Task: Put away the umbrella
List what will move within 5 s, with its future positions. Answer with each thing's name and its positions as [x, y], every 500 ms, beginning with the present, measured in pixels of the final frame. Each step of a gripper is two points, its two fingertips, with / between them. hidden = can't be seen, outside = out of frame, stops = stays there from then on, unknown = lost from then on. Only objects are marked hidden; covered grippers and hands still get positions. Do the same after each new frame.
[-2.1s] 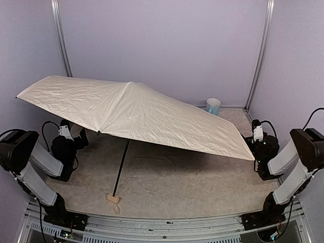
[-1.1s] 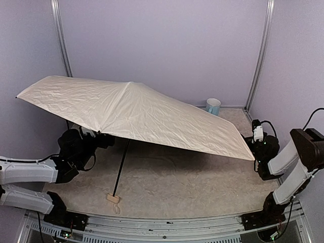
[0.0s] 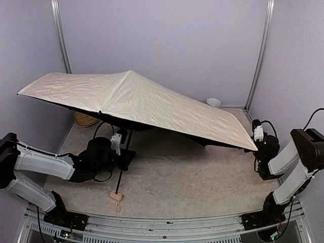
beige and black folding umbrella: [138, 107] [127, 58] [137, 55] [145, 57] [153, 61] [164, 64] [169, 59] [166, 68] [166, 83] [168, 77] [170, 68]
robot's left gripper: [134, 152]/[135, 152] [143, 111]/[144, 111] [150, 105]/[150, 105] [166, 125]/[167, 125] [167, 127]/[168, 126] [170, 131]/[170, 131] [172, 127]/[172, 127] [176, 130]/[176, 130] [170, 147]/[175, 152] [178, 152]/[178, 153] [181, 153]/[182, 153]
robot's right gripper: [239, 133]/[256, 130] [238, 106]/[253, 104] [204, 123]/[210, 113] [172, 77]/[171, 75] [159, 67]/[157, 74] [166, 72]/[164, 80] [159, 79]/[168, 80] [158, 81]/[160, 82] [160, 82]/[162, 81] [162, 80]/[163, 80] [178, 62]/[181, 66]

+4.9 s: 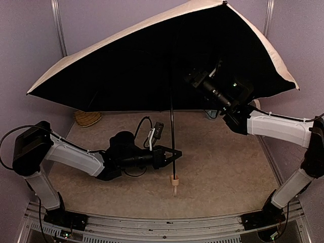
beige and black folding umbrella: [170, 68] [171, 68] [172, 68] [173, 68] [174, 70] [175, 73] [177, 77] [179, 80] [178, 87] [173, 103] [170, 107]
robot's left gripper: [181, 153]/[181, 153] [182, 153]/[183, 153] [183, 156]/[184, 156] [184, 155]/[185, 155] [185, 153]/[186, 153] [183, 153]/[184, 154] [182, 150]/[183, 150] [182, 151]/[183, 151] [178, 147]/[179, 147] [170, 143]/[171, 144] [168, 143]/[168, 144]
robot's right gripper: [178, 62]/[182, 67] [170, 72]/[172, 78] [167, 73]/[168, 77] [171, 73]/[171, 77] [173, 74]/[173, 75] [173, 72]/[176, 76] [173, 74]/[180, 74] [176, 71]/[185, 71] [175, 69]/[178, 69] [163, 67]/[166, 66] [160, 76]/[163, 75]

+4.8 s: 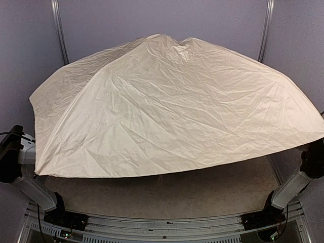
beige and black folding umbrella: [170, 108] [170, 105] [170, 102] [158, 114] [152, 125] [173, 113] [207, 89] [221, 79] [218, 81] [171, 136] [145, 173]
robot's left gripper: [168, 142]/[169, 143] [167, 145]/[168, 145] [163, 149]/[164, 150] [163, 151]/[164, 152] [161, 115]/[162, 115] [168, 129]/[174, 136] [162, 174]/[166, 187] [117, 146]/[124, 146] [104, 135]/[113, 133] [104, 139]/[113, 137] [104, 139]/[114, 138]
robot's right gripper: [159, 75]/[162, 74] [160, 82]/[163, 81] [159, 90]/[162, 89] [158, 96]/[161, 95] [147, 110]/[150, 108] [163, 106]/[165, 105] [204, 78]/[206, 76] [216, 65]/[218, 62] [201, 60]/[203, 56] [162, 144]/[162, 141] [158, 178]/[157, 156]

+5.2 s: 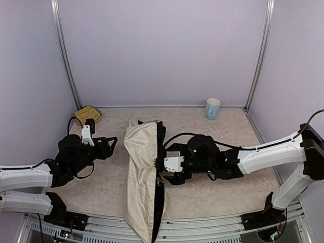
beige and black folding umbrella: [146, 175] [147, 175] [149, 178] [149, 178] [149, 177] [149, 177] [149, 175] [149, 165] [158, 144] [168, 118] [171, 103]
robot's left gripper: [105, 138]/[116, 138] [135, 123]/[145, 128] [145, 171]/[150, 177] [139, 156]/[147, 172] [142, 116]/[153, 121] [146, 138]/[152, 142] [149, 133]/[150, 133] [153, 118]/[154, 118] [154, 150]/[154, 155] [152, 171]/[152, 184] [144, 160]/[146, 182]
robot's right gripper: [164, 176]/[165, 151] [154, 129]/[159, 105] [153, 157]/[156, 145] [167, 174]/[169, 163] [168, 179]/[169, 168] [171, 179]/[171, 170] [171, 176]/[171, 172] [173, 172]/[173, 171] [183, 152]/[184, 151] [192, 124]/[193, 123] [199, 110]/[200, 108]

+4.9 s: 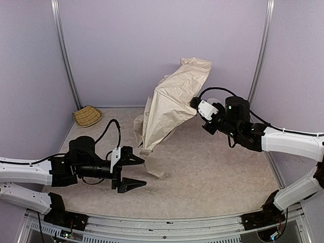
beige and black folding umbrella: [171, 104] [171, 91] [167, 85] [167, 85] [173, 84] [170, 91] [164, 92] [161, 85] [161, 96] [163, 103] [174, 92]
robot's left gripper: [144, 161]/[146, 183] [140, 153]/[145, 172] [138, 149]/[144, 171] [146, 159]/[146, 159] [143, 152]/[146, 168] [119, 120]/[130, 131] [151, 114]/[151, 114] [166, 102]/[167, 103] [161, 102]/[162, 103] [160, 113]/[162, 116] [151, 128]/[160, 138]
robot's right gripper: [199, 111]/[200, 110] [199, 96]/[199, 95] [197, 89]/[198, 88] [201, 87]/[202, 86] [203, 89]/[204, 88] [201, 92]/[202, 90] [190, 100]/[190, 99] [179, 98]/[180, 96] [190, 103]/[191, 101] [190, 110]/[191, 109] [204, 95]/[205, 94]

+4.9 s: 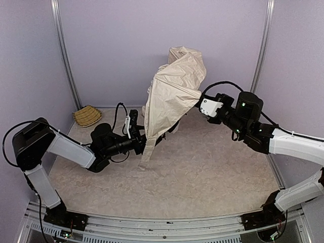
beige and black folding umbrella: [174, 93] [178, 83] [177, 82] [173, 90] [151, 145] [149, 159] [150, 161] [150, 162] [154, 158] [160, 147] [167, 130]
robot's left gripper: [154, 129]/[161, 138] [132, 126]/[139, 133] [151, 145]/[153, 158] [157, 151]/[157, 151] [152, 127]/[152, 127] [152, 125]/[153, 127] [129, 92]/[144, 96] [158, 134]/[166, 146] [161, 159]/[162, 159] [159, 184]/[159, 185] [150, 166]/[148, 193]
robot's right gripper: [203, 97]/[204, 95] [207, 87]/[208, 86] [206, 86]/[207, 85] [203, 90]/[203, 88] [181, 155]/[181, 154] [178, 178]/[177, 176] [177, 177]/[177, 176] [178, 177]/[177, 176] [178, 177]/[178, 176] [184, 153]/[184, 152] [188, 144]/[189, 143]

